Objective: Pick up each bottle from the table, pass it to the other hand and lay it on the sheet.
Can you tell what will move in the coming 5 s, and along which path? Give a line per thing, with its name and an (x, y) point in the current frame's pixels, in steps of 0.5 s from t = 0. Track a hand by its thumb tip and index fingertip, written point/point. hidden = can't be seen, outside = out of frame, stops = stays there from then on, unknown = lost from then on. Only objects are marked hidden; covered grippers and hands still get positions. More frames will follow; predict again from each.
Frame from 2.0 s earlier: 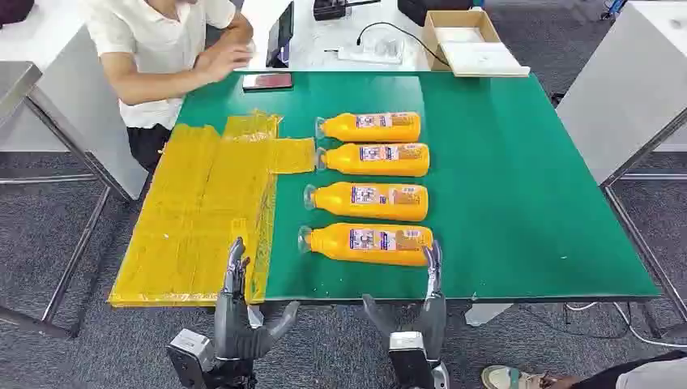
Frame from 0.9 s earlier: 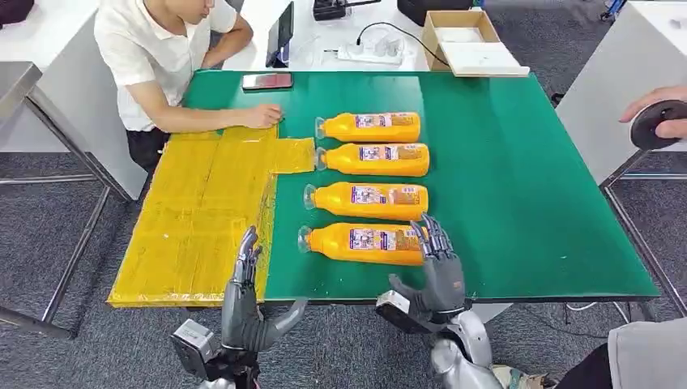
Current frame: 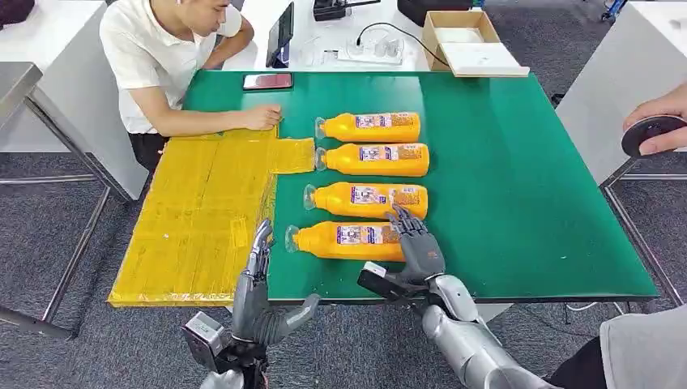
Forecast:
orange detergent bottle: (357, 241) (354, 228) (350, 227) (339, 220) (354, 214) (291, 255) (245, 282) (246, 275) (237, 264) (231, 244) (226, 221)
round black and white device: (654, 135) (647, 142) (682, 120) hidden hidden hidden hidden hidden hidden hidden (562, 196)
left robot hand: (317, 296)/(268, 219) (319, 292)/(272, 215) (311, 287)/(263, 217) (273, 272)/(222, 236) (268, 279)/(215, 238) (291, 291)/(248, 236) (296, 299)/(258, 235) (282, 294)/(243, 250) (271, 282)/(229, 249) (258, 264)/(226, 228) (244, 246)/(226, 204)
right robot hand: (378, 268)/(389, 214) (376, 253)/(381, 210) (374, 255)/(380, 212) (366, 262)/(377, 216) (367, 259)/(387, 217) (320, 301)/(327, 246) (288, 327)/(280, 265) (273, 346)/(283, 269) (294, 357)/(302, 286) (325, 342)/(333, 272) (357, 320)/(367, 249)
human hand on the right: (640, 149)/(623, 127) (633, 158)/(618, 133) (676, 135)/(662, 113) (685, 125)/(682, 91) outside outside outside outside outside outside (526, 172)/(515, 163)

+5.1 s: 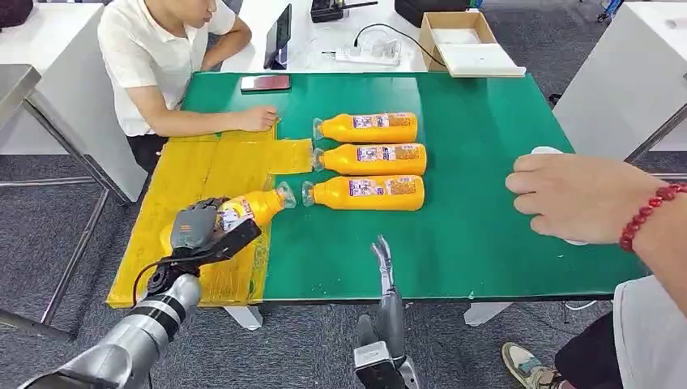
orange detergent bottle: (225, 217) (229, 220) (231, 221) (229, 221) (228, 221) (222, 199) (231, 126) (234, 110) stops
orange detergent bottle: (366, 192) (367, 192) (368, 192) (373, 206) (384, 239) (383, 246) (383, 245) (383, 239) (376, 234) (367, 230) (359, 226)
round black and white device: (562, 196) (625, 161) hidden hidden hidden hidden (668, 78) (660, 96) hidden hidden hidden
left robot hand: (242, 242)/(225, 199) (243, 248)/(233, 195) (243, 241)/(223, 180) (231, 221)/(180, 161) (206, 210)/(131, 152) (228, 252)/(151, 189) (245, 267)/(171, 200) (253, 265)/(182, 196) (264, 267)/(201, 202) (276, 270)/(224, 211) (288, 273)/(246, 220)
right robot hand: (364, 316)/(374, 244) (365, 313)/(371, 243) (367, 313)/(372, 245) (364, 318)/(371, 248) (352, 323)/(362, 249) (389, 294)/(408, 234) (417, 274)/(428, 219) (415, 265)/(424, 208) (406, 263)/(416, 209) (396, 263)/(409, 212) (386, 262)/(401, 215)
human hand on the left: (268, 109)/(277, 115) (272, 110)/(281, 116) (272, 108)/(281, 114) (288, 134)/(294, 145) (333, 209)/(329, 232) (278, 199)/(266, 213) (266, 120)/(254, 135) (266, 143)/(267, 153) (265, 153)/(270, 162) stops
human hand on the right: (526, 172)/(515, 163) (621, 136)/(607, 123) (674, 120)/(660, 99) outside outside outside (657, 90)/(641, 71) (648, 107)/(637, 86) outside outside outside

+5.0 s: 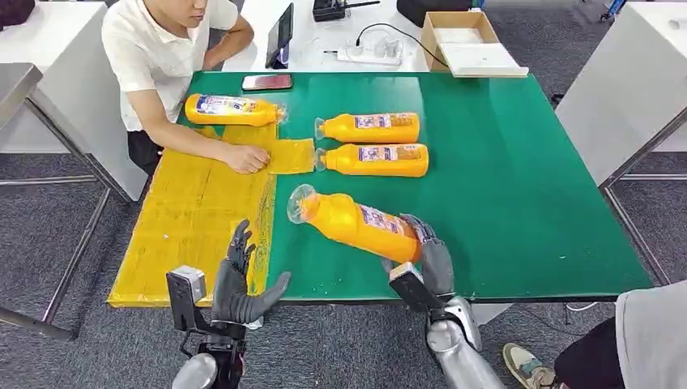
orange detergent bottle: (359, 226) (330, 220) (310, 240) (302, 257) (305, 251) (302, 249) (283, 257) (270, 256) (257, 254) (232, 248) (228, 228)
left robot hand: (288, 273)/(246, 220) (294, 275)/(253, 223) (286, 271)/(246, 215) (281, 271)/(245, 201) (306, 286)/(272, 211) (317, 291)/(276, 225) (310, 286)/(267, 233) (298, 276)/(258, 231) (286, 265)/(249, 228) (263, 256)/(211, 228) (253, 249)/(223, 205)
right robot hand: (386, 262)/(401, 215) (358, 256)/(379, 203) (324, 275)/(350, 227) (295, 298)/(330, 258) (299, 301)/(328, 257) (302, 300)/(324, 252) (296, 307)/(310, 248) (286, 316)/(303, 249) (276, 325)/(296, 250) (281, 339)/(287, 265) (312, 329)/(307, 253)

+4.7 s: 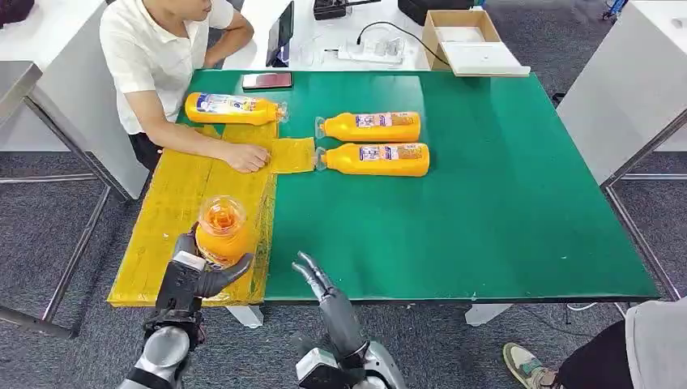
orange detergent bottle: (223, 236) (232, 222) (243, 224) (244, 225) (245, 226) (246, 228) (246, 227) (242, 209) (234, 166) (227, 131) (227, 130)
orange detergent bottle: (375, 159) (375, 159) (375, 159) (375, 159) (375, 159) (375, 159) (387, 212) (394, 243) (392, 242) stops
round black and white device: hidden (663, 161) (622, 168) hidden hidden hidden hidden hidden hidden (680, 87) (683, 86)
left robot hand: (250, 256)/(201, 220) (255, 245)/(238, 196) (260, 245)/(255, 200) (257, 245)/(248, 193) (255, 244)/(240, 186) (252, 244)/(232, 178) (223, 245)/(175, 184) (212, 246)/(147, 187) (226, 247)/(162, 184) (237, 248)/(175, 182) (237, 248)/(176, 181)
right robot hand: (297, 340)/(293, 264) (322, 321)/(317, 246) (319, 317)/(303, 236) (318, 317)/(303, 242) (318, 317)/(303, 249) (318, 317)/(304, 255) (357, 296)/(368, 235) (386, 280)/(410, 221) (402, 272)/(418, 215) (414, 265)/(424, 209) (413, 265)/(423, 208)
human hand on the left: (264, 152)/(269, 160) (265, 152)/(270, 160) (264, 152)/(269, 160) (283, 146)/(288, 157) (302, 140)/(306, 154) (321, 134)/(324, 152) (333, 186)/(332, 205) (324, 201)/(321, 221) (284, 160)/(281, 180) (248, 133)/(246, 152) (230, 159)/(232, 174)
human hand on the right: outside (616, 118)/(606, 109) (576, 144)/(566, 136) outside outside outside outside outside outside (677, 98)/(662, 79) (681, 97)/(669, 80)

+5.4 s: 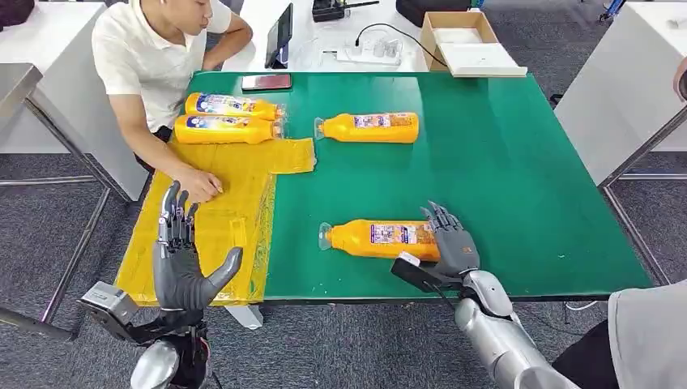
orange detergent bottle: (388, 239) (388, 239) (388, 239) (388, 239) (387, 236) (383, 226) (384, 224) (363, 224) (340, 223) (304, 237) (255, 261)
left robot hand: (237, 248)/(176, 181) (237, 248)/(176, 181) (237, 248)/(176, 181) (237, 248)/(176, 181) (243, 249)/(186, 181) (267, 253)/(225, 183) (267, 254)/(226, 185) (269, 262)/(233, 207) (280, 276)/(251, 222) (284, 276)/(258, 219) (282, 270)/(255, 212)
right robot hand: (412, 264)/(422, 207) (412, 264)/(422, 207) (412, 264)/(422, 207) (412, 264)/(422, 208) (413, 263)/(420, 210) (414, 256)/(415, 214) (413, 256)/(415, 215) (392, 262)/(397, 216) (371, 265)/(377, 215) (340, 281)/(345, 228) (297, 306)/(301, 249)

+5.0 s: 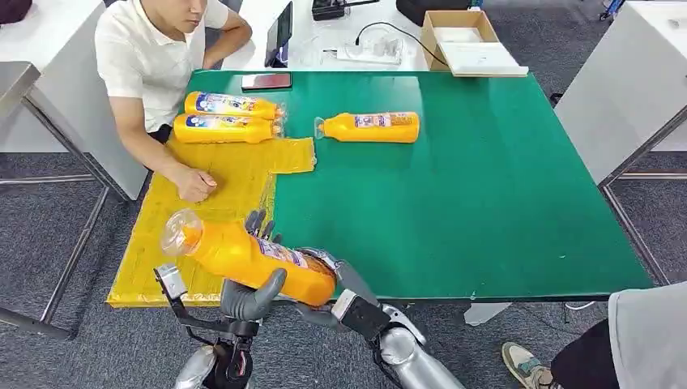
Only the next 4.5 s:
orange detergent bottle: (255, 261) (247, 260) (230, 251) (211, 242) (201, 233) (207, 227) (209, 228) (214, 231) stops
round black and white device: hidden hidden hidden hidden (613, 183) (652, 161) hidden hidden hidden hidden
left robot hand: (282, 270)/(255, 212) (276, 269)/(258, 229) (264, 261)/(217, 230) (240, 257)/(197, 222) (217, 253)/(209, 207) (217, 248)/(220, 201) (219, 251)/(225, 194) (235, 252)/(245, 195) (231, 220)/(221, 160) (221, 178)/(187, 116)
right robot hand: (297, 306)/(301, 249) (289, 309)/(293, 251) (323, 323)/(317, 256) (359, 322)/(347, 254) (377, 307)/(363, 245) (366, 303)/(350, 245) (361, 302)/(345, 250) (360, 301)/(344, 251) (367, 302)/(353, 251) (376, 304)/(365, 251)
human hand on the left: (210, 177)/(215, 187) (207, 177)/(211, 187) (185, 155)/(189, 164) (173, 141)/(177, 150) (175, 139)/(179, 148) (175, 140)/(180, 149) (177, 141)/(181, 149) (176, 142)/(181, 150) (251, 138)/(249, 147) (346, 132)/(335, 143)
human hand on the right: outside outside outside outside (568, 160)/(556, 151) (603, 140)/(592, 130) (652, 76)/(640, 60) outside outside outside

